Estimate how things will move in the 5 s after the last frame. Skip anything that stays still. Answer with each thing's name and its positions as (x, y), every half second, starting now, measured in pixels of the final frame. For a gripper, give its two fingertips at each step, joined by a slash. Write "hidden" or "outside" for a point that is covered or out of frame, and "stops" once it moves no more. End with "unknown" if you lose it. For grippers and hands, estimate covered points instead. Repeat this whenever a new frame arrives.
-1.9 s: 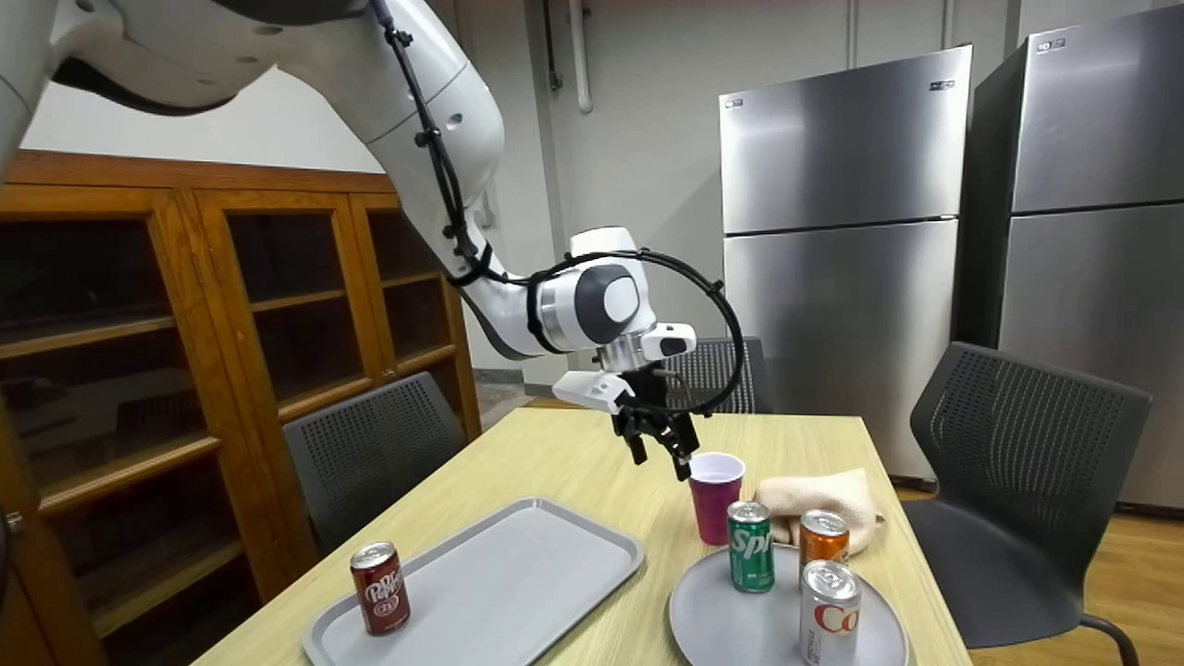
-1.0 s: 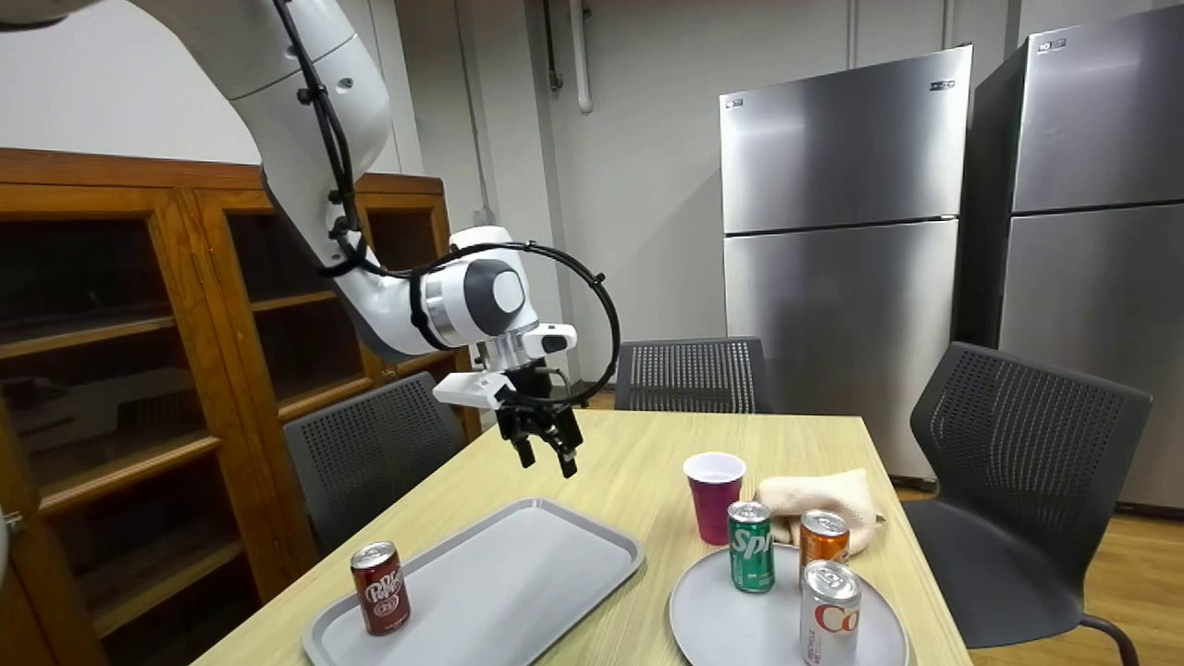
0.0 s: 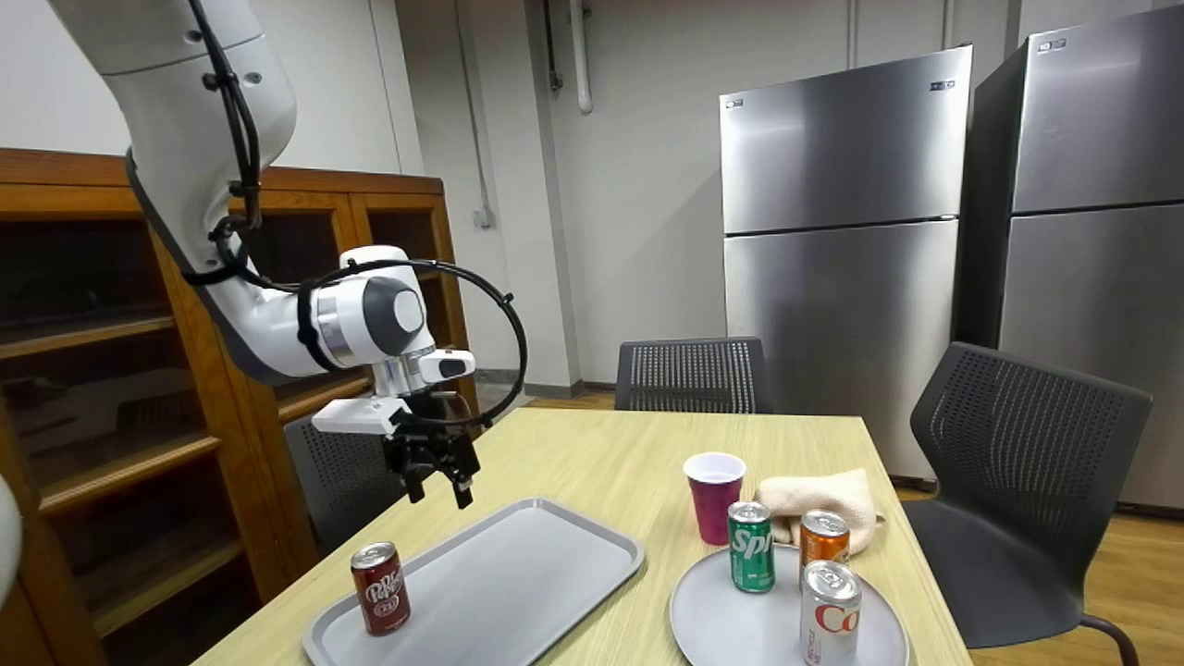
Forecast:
dark red Dr Pepper can: (381, 588) (381, 588) (381, 588) (381, 588) (381, 588) (380, 588) (379, 583) (394, 560) (438, 528) (494, 514) (549, 512)
gripper: (466, 502)/(420, 499) (428, 519)/(379, 518) (410, 527)/(358, 527) (407, 541)/(353, 542) (402, 556)/(346, 556) (400, 563)/(347, 562) (393, 566)/(357, 565) (405, 540)/(370, 538) (449, 510)/(416, 507) (505, 501)/(473, 493) (561, 500)/(529, 490)

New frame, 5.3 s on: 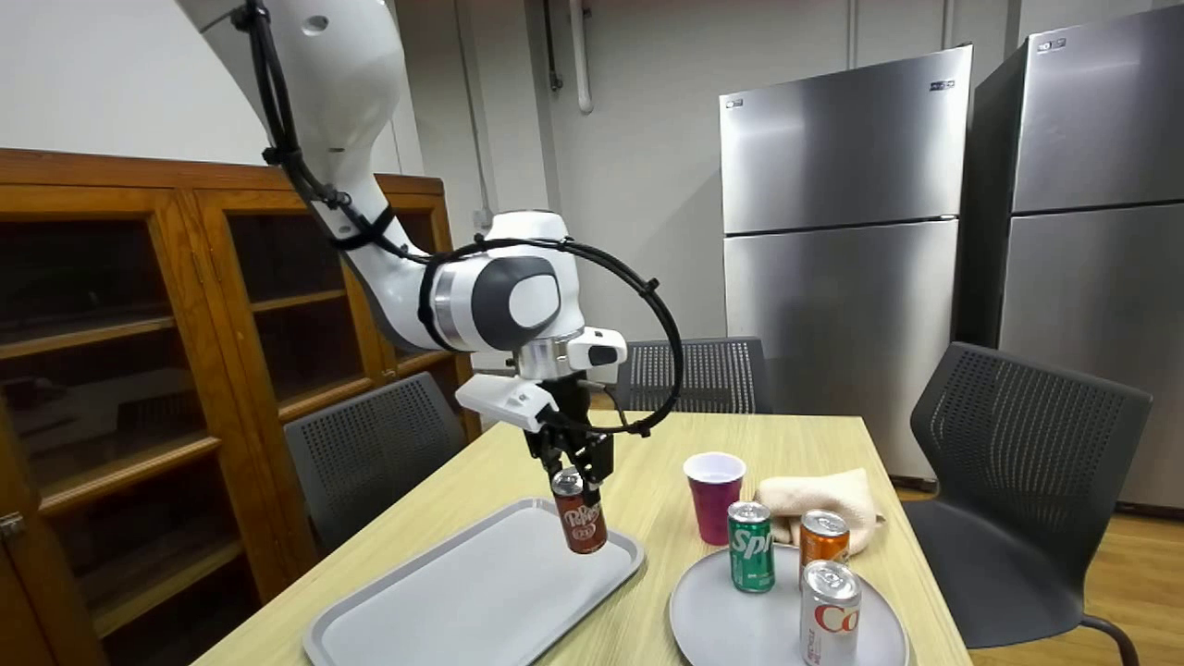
dark red Dr Pepper can: (579, 511) (631, 524) (673, 545) (696, 558) (715, 571) (726, 580) (729, 585) stops
gripper: (592, 501)/(559, 489) (645, 516)/(610, 501) (688, 537)/(652, 520) (724, 557)/(686, 538) (737, 568)/(700, 548) (744, 573)/(707, 554) (749, 576)/(711, 556) (762, 561)/(707, 534) (745, 530)/(693, 507) (687, 498)/(639, 480) (632, 476)/(587, 464)

